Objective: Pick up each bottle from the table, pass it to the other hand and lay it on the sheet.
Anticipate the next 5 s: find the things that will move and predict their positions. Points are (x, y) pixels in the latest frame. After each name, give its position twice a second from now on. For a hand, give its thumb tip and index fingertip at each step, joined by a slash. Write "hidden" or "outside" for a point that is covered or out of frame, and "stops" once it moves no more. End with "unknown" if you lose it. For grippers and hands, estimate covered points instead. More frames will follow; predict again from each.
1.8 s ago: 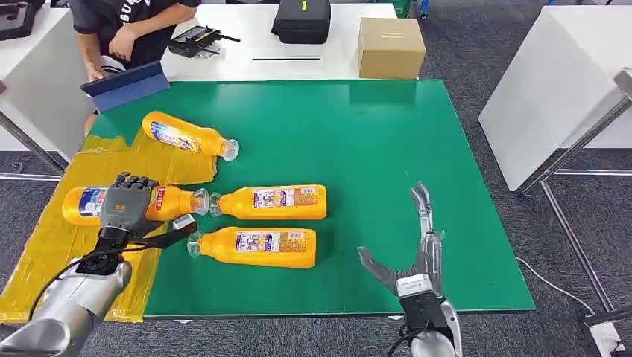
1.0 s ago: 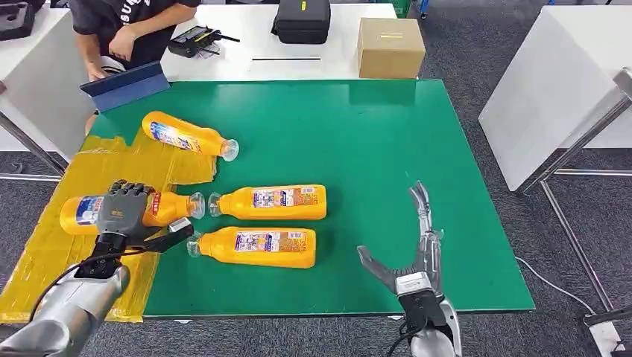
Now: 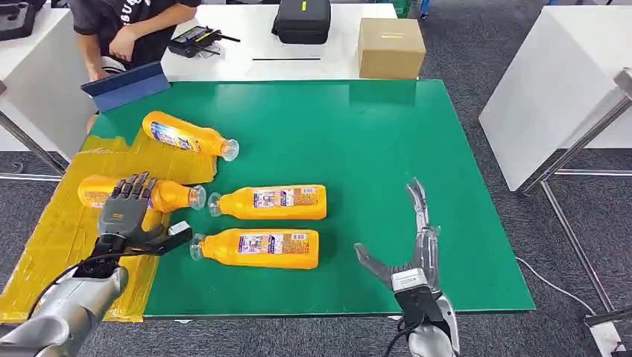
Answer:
orange detergent bottle: (139, 194) (148, 179) (150, 180) (149, 180) (149, 180) (149, 180) (149, 180) (149, 180) (151, 179) (184, 107) (203, 69)
orange detergent bottle: (189, 136) (189, 136) (189, 136) (189, 136) (189, 136) (196, 126) (233, 78) (247, 64) stops
left robot hand: (163, 228)/(155, 178) (154, 190)/(127, 148) (160, 161)/(108, 124) (209, 184)/(165, 123) (215, 188)/(169, 124) (220, 189)/(172, 122) (223, 190)/(175, 120) stops
right robot hand: (357, 245)/(407, 184) (358, 235)/(402, 178) (369, 192)/(383, 133) (326, 200)/(333, 146) (315, 203)/(316, 156) (305, 205)/(302, 163) (302, 212)/(304, 172) (300, 218)/(300, 181) (299, 222)/(299, 186) stops
human hand on the left: (107, 74)/(101, 83) (107, 74)/(101, 83) (106, 71)/(101, 81) (104, 65)/(100, 76) (149, 84)/(142, 102) (191, 107)/(182, 122) (228, 86)/(236, 100) (216, 102)/(219, 120) (165, 140)/(148, 170) (187, 109)/(185, 128) (160, 67)/(163, 80)
human hand on the right: (113, 47)/(116, 56) (112, 47)/(115, 56) (101, 47)/(106, 61) (104, 49)/(122, 67) (109, 48)/(121, 63) (113, 48)/(120, 63) (113, 54)/(116, 70) stops

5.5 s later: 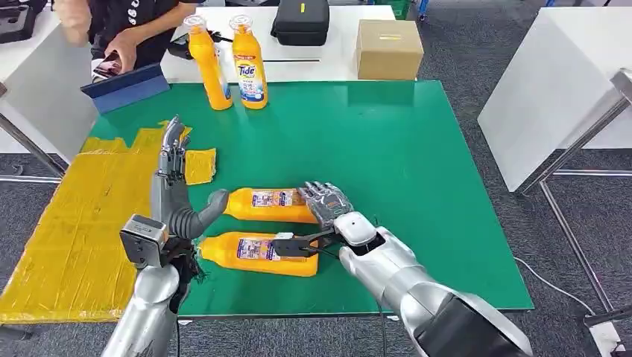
orange detergent bottle: (268, 205) (265, 207) (263, 208) (261, 212) (260, 215) stops
left robot hand: (224, 191)/(178, 116) (225, 190)/(178, 116) (225, 189)/(179, 116) (223, 190)/(177, 117) (221, 190)/(175, 117) (221, 190)/(175, 117) (219, 188)/(173, 117) (217, 187)/(170, 116) (216, 186)/(169, 115) stops
right robot hand: (299, 225)/(298, 189) (298, 226)/(295, 191) (297, 227)/(292, 193) (298, 229)/(292, 196) (299, 232)/(291, 199) stops
human hand on the left: (87, 32)/(81, 44) (92, 50)/(84, 63) (97, 69)/(87, 82) (100, 71)/(89, 83) (103, 72)/(92, 84) (106, 74)/(95, 85) stops
human hand on the right: (107, 54)/(120, 72) (112, 57)/(120, 72) (117, 59)/(120, 73) stops

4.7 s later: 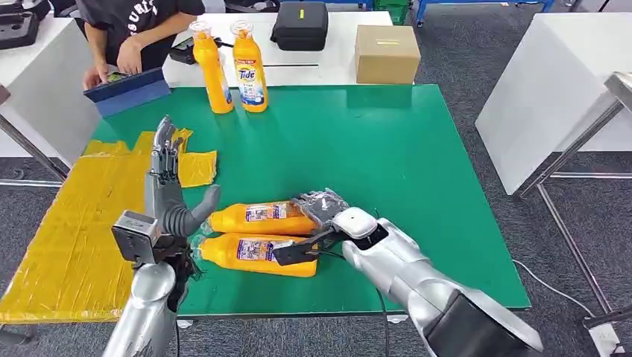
orange detergent bottle: (260, 218) (258, 221) (257, 224) (257, 225) (257, 227) (251, 228) stops
orange detergent bottle: (255, 254) (253, 258) (253, 260) (252, 261) (252, 262) (248, 263) (238, 268) stops
left robot hand: (215, 185)/(168, 115) (211, 186)/(164, 118) (210, 189)/(162, 121) (209, 190)/(162, 124) (208, 192)/(161, 127) (209, 193)/(161, 128) (208, 187)/(159, 123) (209, 184)/(161, 122) (213, 187)/(167, 125) (219, 191)/(175, 128) (223, 192)/(180, 129)
right robot hand: (299, 234)/(291, 201) (298, 236)/(289, 203) (296, 238)/(288, 205) (295, 240)/(287, 206) (293, 242)/(286, 207) (287, 243)/(281, 207) (275, 244)/(267, 208) (276, 242)/(266, 204) (279, 241)/(272, 201) (282, 241)/(278, 205) (283, 241)/(279, 206)

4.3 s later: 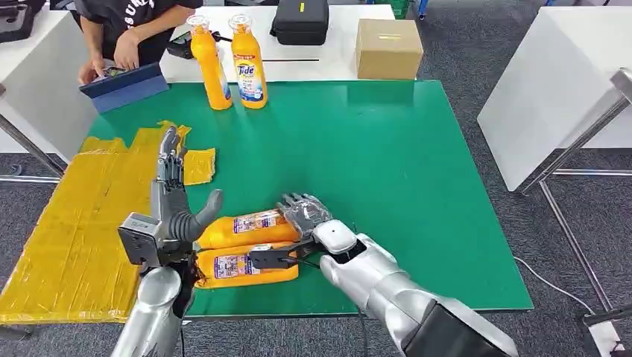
orange detergent bottle: (248, 229) (248, 229) (249, 229) (249, 229) (249, 203) (250, 179) (257, 164) (252, 127) (263, 114) (243, 127) (224, 140)
left robot hand: (217, 190)/(173, 127) (221, 192)/(178, 128) (225, 193)/(183, 129) (229, 194)/(189, 130) (226, 195)/(185, 131) (223, 195)/(180, 132) (222, 195)/(177, 135) (212, 190)/(168, 136) (209, 180)/(176, 135) (208, 172)/(182, 143) (206, 163)/(188, 150)
right robot hand: (281, 242)/(278, 204) (282, 241)/(279, 205) (283, 241)/(280, 206) (284, 241)/(281, 207) (286, 221)/(278, 183) (289, 202)/(276, 159) (295, 194)/(288, 147) (295, 171)/(300, 120) (301, 167)/(318, 115) (289, 177)/(302, 125) (278, 187)/(286, 134)

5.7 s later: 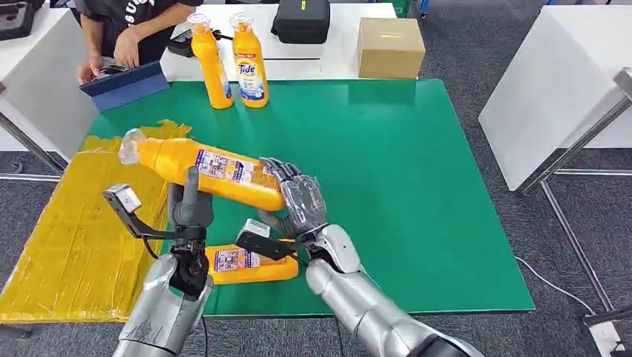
orange detergent bottle: (205, 172) (204, 171) (195, 175) (187, 177) (182, 177) (177, 177) (153, 167) (122, 145) (108, 138) (104, 147) (104, 194)
left robot hand: (193, 168)/(182, 148) (187, 166)/(180, 145) (182, 165)/(177, 138) (178, 163)/(174, 134) (172, 161)/(171, 134) (167, 159)/(167, 135) (149, 153)/(140, 124) (145, 155)/(127, 103) (146, 161)/(133, 100) (142, 167)/(140, 113) (138, 214)/(148, 171)
right robot hand: (260, 209)/(261, 159) (257, 208)/(260, 158) (250, 214)/(251, 162) (244, 217)/(245, 164) (240, 218)/(240, 165) (235, 223)/(235, 166) (231, 227)/(242, 159) (280, 217)/(328, 143) (319, 216)/(385, 141) (330, 223)/(392, 150) (333, 233)/(386, 158)

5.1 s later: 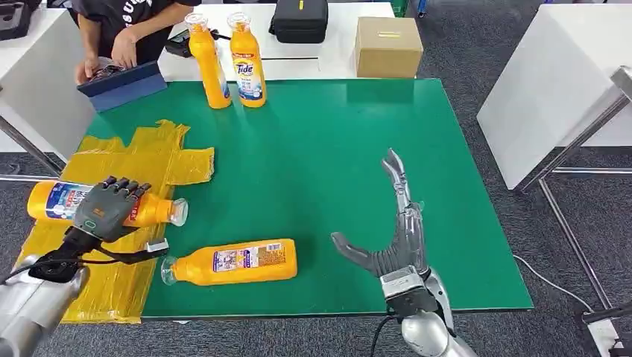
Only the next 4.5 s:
orange detergent bottle: (105, 205) (94, 235) (94, 235) (94, 235) (101, 228) (128, 198) (128, 194) (127, 202) stops
left robot hand: (137, 225)/(149, 185) (130, 249)/(133, 210) (130, 249)/(133, 210) (130, 249)/(133, 210) (137, 244)/(136, 203) (162, 222)/(147, 170) (157, 206)/(130, 155) (134, 179)/(88, 121) (140, 167)/(73, 101) (170, 159)/(91, 97)
right robot hand: (334, 235)/(384, 160) (329, 238)/(375, 163) (329, 238)/(375, 163) (329, 238)/(374, 163) (327, 235)/(370, 161) (319, 227)/(357, 152) (315, 226)/(348, 154) (289, 236)/(294, 171) (254, 255)/(239, 199) (239, 266)/(222, 218)
human hand on the right: (113, 54)/(118, 66) (113, 54)/(118, 66) (115, 54)/(122, 66) (117, 54)/(126, 66) (118, 53)/(127, 64) (117, 43)/(127, 52) (113, 36)/(120, 46) (119, 50)/(131, 63) stops

